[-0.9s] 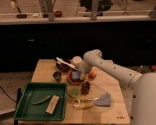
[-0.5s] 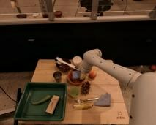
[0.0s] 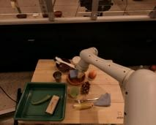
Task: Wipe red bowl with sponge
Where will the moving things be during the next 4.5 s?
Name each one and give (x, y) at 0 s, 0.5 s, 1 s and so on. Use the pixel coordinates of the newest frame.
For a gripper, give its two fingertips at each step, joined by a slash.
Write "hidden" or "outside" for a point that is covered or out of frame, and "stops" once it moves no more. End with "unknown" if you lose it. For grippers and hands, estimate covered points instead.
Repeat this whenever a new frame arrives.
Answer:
blue sponge: (74, 74) (71, 75) (74, 77) (77, 74) (75, 74) (72, 75) (72, 78) (76, 78) (77, 75) (76, 74)
robot's right gripper: (78, 77)/(78, 76) (75, 77)/(75, 77) (78, 80)/(78, 79) (81, 78)/(81, 77) (79, 76)/(79, 76) (76, 78)/(76, 77) (76, 80)/(76, 80) (80, 80)/(80, 80) (82, 78)/(82, 77) (79, 77)/(79, 76)

